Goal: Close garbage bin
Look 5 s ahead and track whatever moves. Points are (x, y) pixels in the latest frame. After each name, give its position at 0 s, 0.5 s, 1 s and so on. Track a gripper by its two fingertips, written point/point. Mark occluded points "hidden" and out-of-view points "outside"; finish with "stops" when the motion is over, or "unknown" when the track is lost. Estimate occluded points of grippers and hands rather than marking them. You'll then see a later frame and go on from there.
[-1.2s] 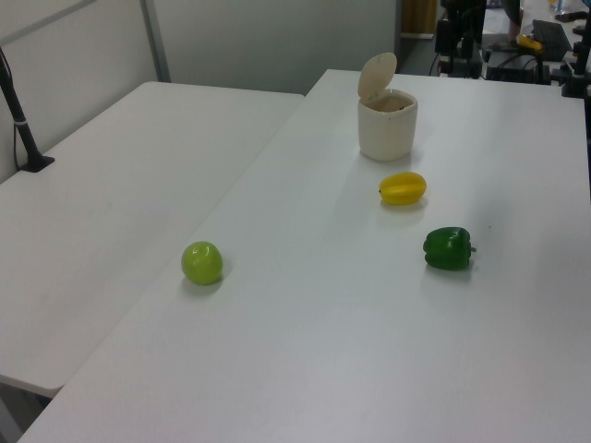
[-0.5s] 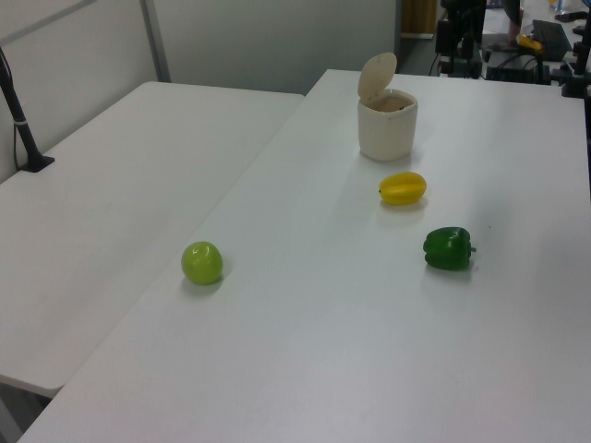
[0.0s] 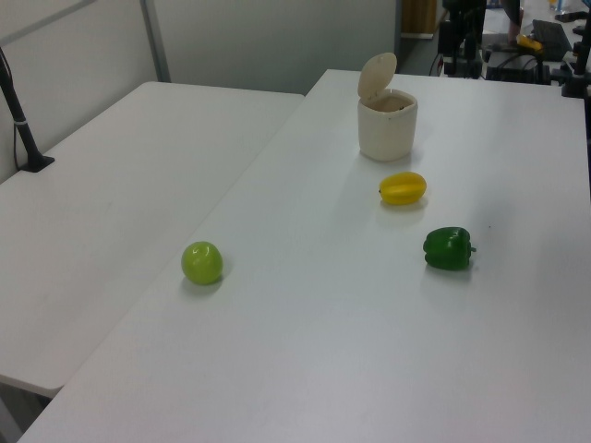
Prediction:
gripper: (469, 60)/(450, 74) (469, 60)/(450, 74) (466, 64)/(458, 70) (464, 61)/(461, 63) (454, 51)/(450, 53) (422, 24)/(418, 24) outside (381, 12)/(377, 12) (377, 40)/(373, 40) (376, 50)/(372, 50) (383, 66)/(379, 66)

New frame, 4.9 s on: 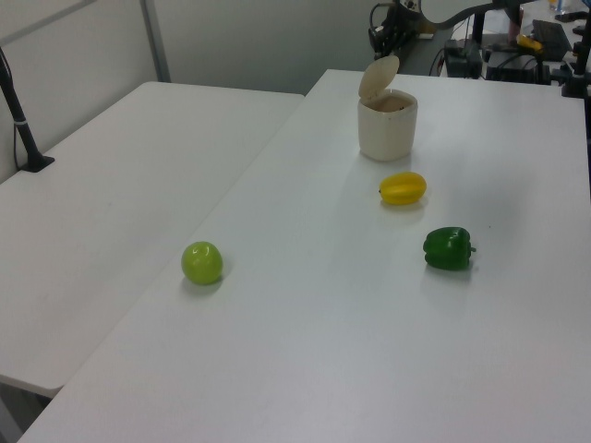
white garbage bin lid: (379, 78) (386, 87) (387, 94) (386, 101) stops
gripper: (381, 62)/(377, 62) (389, 80)/(385, 81) (388, 96)/(384, 97) (390, 104)/(387, 105) (391, 105)/(388, 107) (391, 106)/(388, 107) (391, 102)/(388, 103) (404, 84)/(398, 86) (424, 82)/(416, 86) (435, 88)/(427, 94) (455, 82)/(441, 95)

